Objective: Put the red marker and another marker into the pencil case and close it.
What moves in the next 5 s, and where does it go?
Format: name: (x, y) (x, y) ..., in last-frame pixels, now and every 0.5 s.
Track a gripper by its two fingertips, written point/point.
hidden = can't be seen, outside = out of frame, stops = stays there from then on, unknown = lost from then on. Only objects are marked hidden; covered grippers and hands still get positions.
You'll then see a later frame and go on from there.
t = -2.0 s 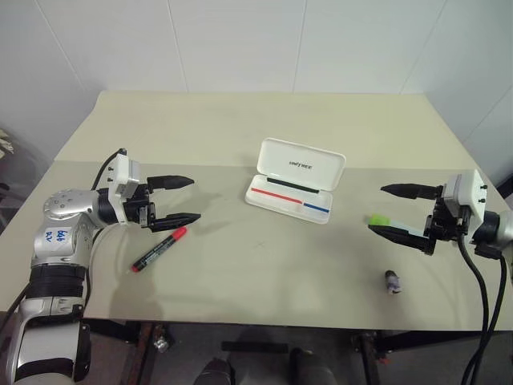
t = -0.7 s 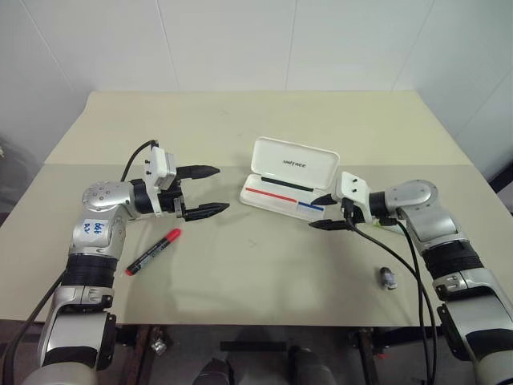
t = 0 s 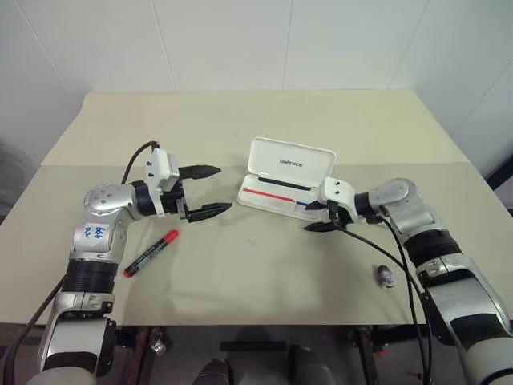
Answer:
white pencil case: (287, 180) (286, 176) (284, 190) (285, 215) (285, 221) stops
red and black marker: (151, 252) (151, 252) (151, 252) (151, 252) (151, 252) (151, 252) (151, 252) (152, 252) (154, 250) (155, 244) (170, 232)
left gripper: (221, 170)/(232, 205) (218, 167)/(230, 201) (210, 175)/(221, 209) (197, 189)/(206, 224) (195, 191)/(204, 227) (196, 192)/(206, 227) (184, 199)/(196, 234) (144, 219)/(158, 249) (149, 229)/(164, 248) (157, 234)/(166, 242) (174, 224)/(181, 231)
right gripper: (305, 209)/(303, 229) (305, 210)/(302, 219) (308, 225)/(306, 232) (316, 251)/(315, 257) (313, 255)/(314, 264) (307, 252)/(310, 266) (318, 233)/(320, 252) (351, 193)/(347, 232) (337, 198)/(335, 239) (329, 199)/(328, 242) (332, 202)/(331, 244)

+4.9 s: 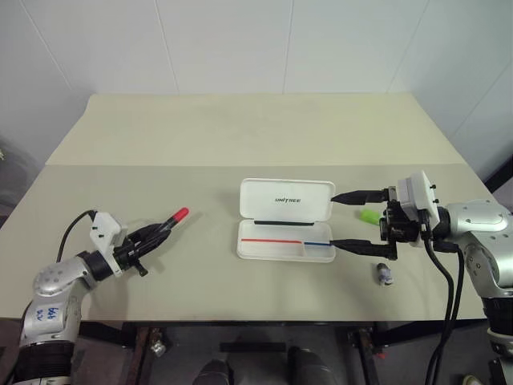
red and black marker: (159, 233) (211, 231) (263, 229) (281, 227) (285, 231) (284, 230) (281, 230) stops
green-capped highlighter: (387, 222) (390, 223) (392, 224) (392, 224) (392, 224) (392, 224) (388, 223) (387, 222) (387, 223) (385, 224) (354, 228)
left gripper: (164, 225)/(171, 230) (215, 224)/(220, 232) (265, 223)/(269, 234) (284, 222)/(286, 232) (294, 216)/(297, 239) (289, 213)/(290, 248) (239, 197)/(239, 235) (209, 194)/(211, 234) (204, 193)/(207, 235) (209, 194)/(212, 237) (206, 203)/(209, 242)
right gripper: (330, 200)/(329, 242) (337, 210)/(335, 252) (344, 221)/(341, 262) (348, 219)/(341, 260) (346, 217)/(337, 260) (368, 206)/(356, 241) (383, 206)/(371, 233) (381, 211)/(369, 232) (382, 215)/(371, 230) (380, 217)/(371, 228) (350, 219)/(344, 234)

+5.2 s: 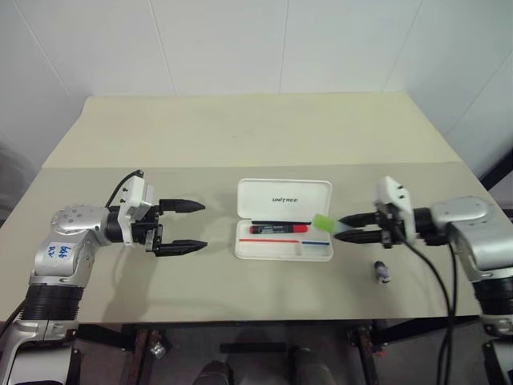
green-capped highlighter: (342, 229) (283, 233) (271, 244) (265, 247) (265, 248) (266, 249) (270, 250) stops
small purple figurine eraser: (383, 273) (383, 273) (383, 273) hidden (383, 273) (385, 274) (387, 275) (387, 275) (387, 275) (387, 275) (370, 265)
left gripper: (205, 207)/(208, 244) (201, 213)/(204, 248) (200, 219)/(204, 254) (200, 217)/(205, 252) (199, 215)/(205, 250) (212, 216)/(216, 252) (240, 220)/(241, 258) (256, 221)/(255, 259) (258, 219)/(255, 256) (257, 215)/(253, 252) (250, 212)/(248, 250)
right gripper: (337, 221)/(333, 236) (280, 224)/(277, 241) (265, 234)/(264, 251) (257, 236)/(257, 255) (253, 227)/(256, 256) (270, 222)/(270, 259) (339, 230)/(325, 263) (408, 249)/(376, 262) (410, 269)/(376, 271) (397, 271)/(377, 274) (370, 259)/(362, 266)

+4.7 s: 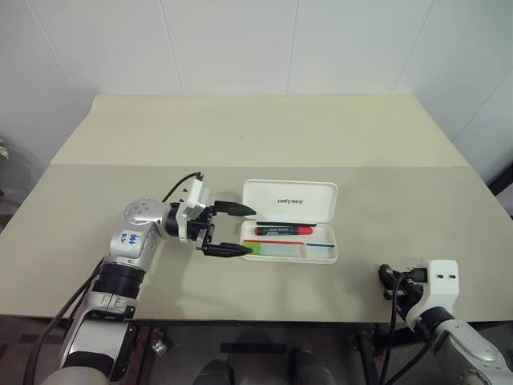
white pencil case: (290, 222) (290, 222) (290, 222) (290, 222) (290, 222) (290, 222) (290, 222) (290, 222) (290, 222) (293, 226) (295, 238)
small purple figurine eraser: (387, 275) (359, 258) (330, 247) (325, 248) (325, 252) stops
left gripper: (256, 213)/(252, 250) (246, 212)/(244, 250) (236, 213)/(237, 251) (233, 212)/(234, 251) (232, 209)/(234, 247) (225, 207)/(227, 238) (217, 206)/(218, 229) (216, 213)/(216, 217) (232, 197)/(232, 200) (252, 188)/(252, 192) (266, 220)/(266, 223)
right gripper: (390, 269)/(379, 274) (357, 252)/(351, 260) (325, 240)/(322, 251) (319, 242)/(317, 253) (316, 229)/(317, 258) (339, 221)/(336, 256) (367, 215)/(360, 253) (366, 208)/(357, 245) (362, 206)/(352, 243) (357, 207)/(346, 243) (363, 209)/(352, 244)

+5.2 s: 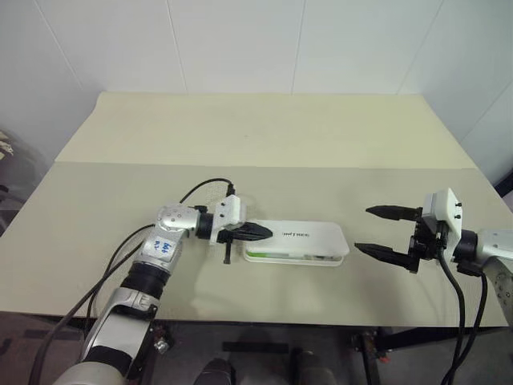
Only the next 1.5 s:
left gripper: (272, 233)/(272, 236) (281, 238)/(281, 241) (271, 206)/(271, 209) (200, 204)/(206, 223)
right gripper: (366, 210)/(354, 245) (363, 212)/(350, 246) (359, 209)/(345, 242) (353, 209)/(341, 242)

